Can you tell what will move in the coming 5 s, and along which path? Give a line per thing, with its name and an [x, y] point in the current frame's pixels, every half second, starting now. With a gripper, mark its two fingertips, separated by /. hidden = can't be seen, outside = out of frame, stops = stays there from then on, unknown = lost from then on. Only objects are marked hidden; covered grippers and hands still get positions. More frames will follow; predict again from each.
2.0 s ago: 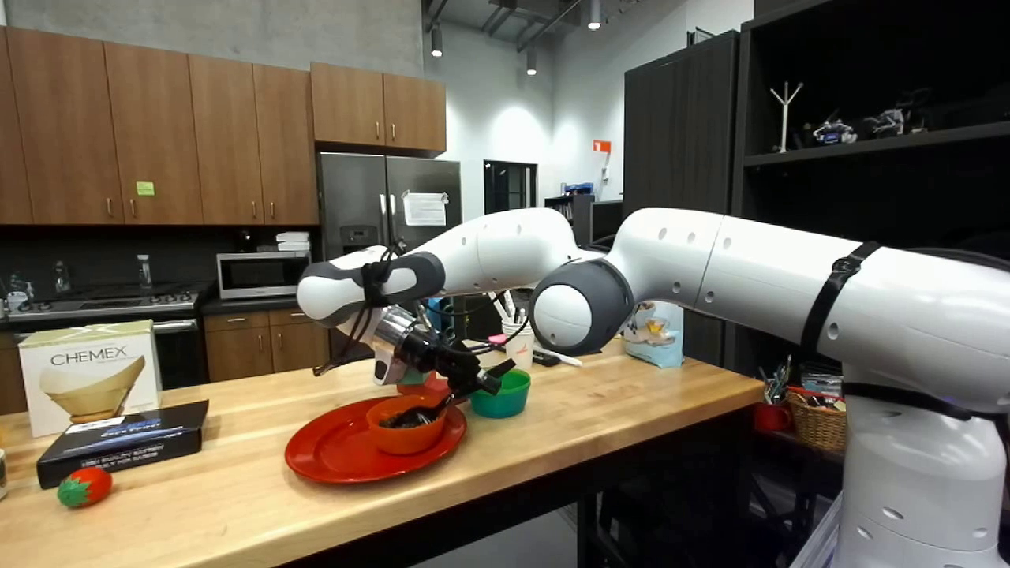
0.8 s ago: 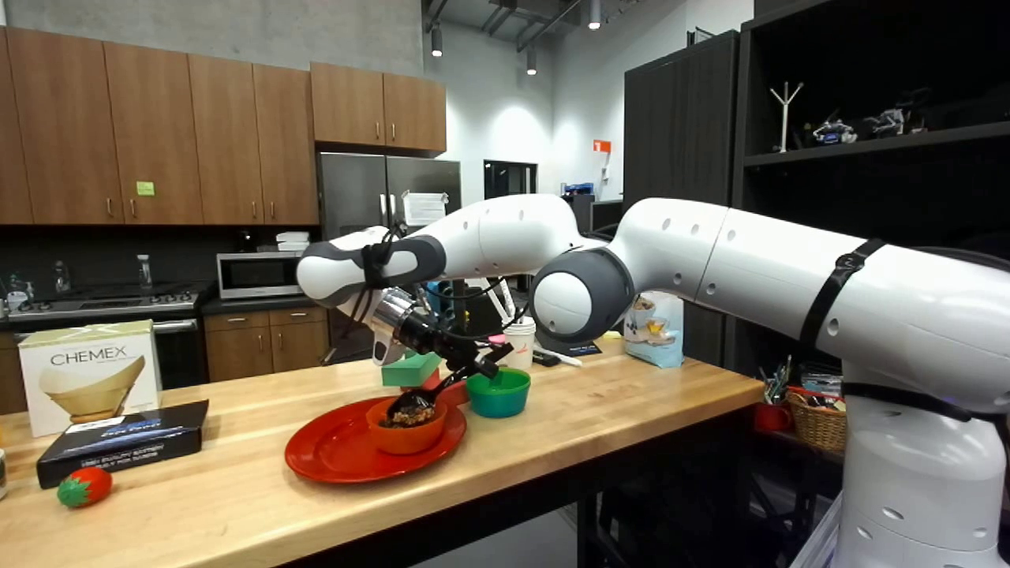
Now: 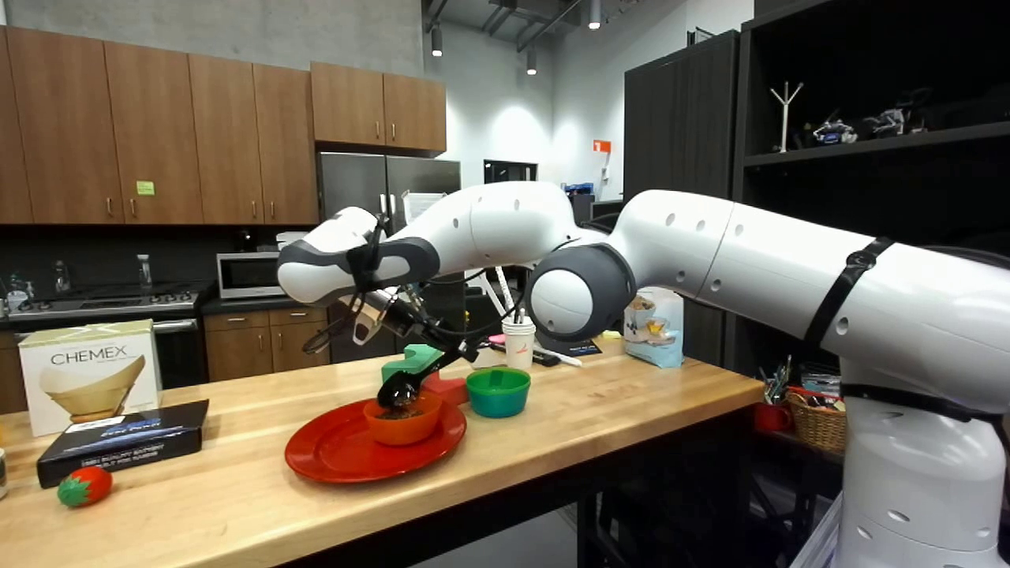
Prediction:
black serving spoon: [432, 371] [404, 360] [394, 342] [386, 323] [417, 305] [438, 303] [445, 307] [447, 309] [453, 312] [456, 324] [459, 330]
gripper: [478, 358]/[478, 358] [450, 345]/[450, 345] [435, 337]/[436, 337] [435, 312]/[436, 312] [465, 296]/[466, 296] [486, 296]/[487, 295] [494, 295]/[494, 295] [492, 302]/[492, 302] [497, 305]/[497, 305] [507, 309]/[506, 308] [511, 312]/[510, 311]

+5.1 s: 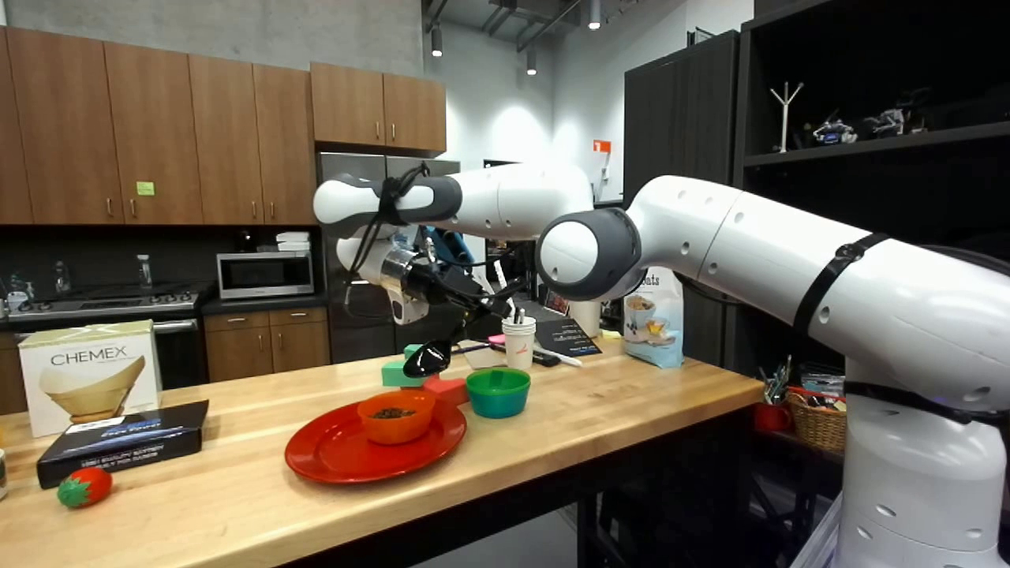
black serving spoon: [459, 331] [446, 367] [439, 377] [427, 380] [427, 388] [428, 396] [429, 404] stops
gripper: [511, 312]/[510, 311] [496, 355]/[495, 354] [486, 365]/[486, 365] [470, 367]/[470, 367] [465, 370]/[464, 368] [459, 365]/[458, 361] [445, 364]/[447, 357] [413, 346]/[424, 335] [371, 319]/[395, 303] [328, 319]/[366, 296] [294, 322]/[342, 295]

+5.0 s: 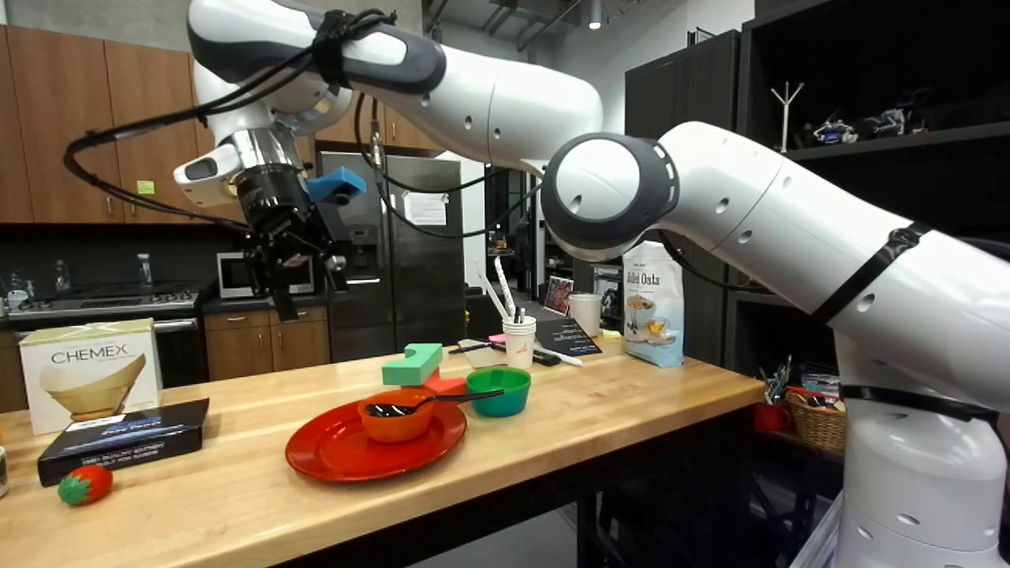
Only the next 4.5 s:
gripper: [294, 322]/[342, 295] [253, 320]/[312, 289] [298, 345]/[356, 305] [369, 367]/[415, 324] [359, 343]/[409, 301] [297, 315]/[361, 271] [184, 330]/[260, 287] [161, 336]/[236, 293] stops

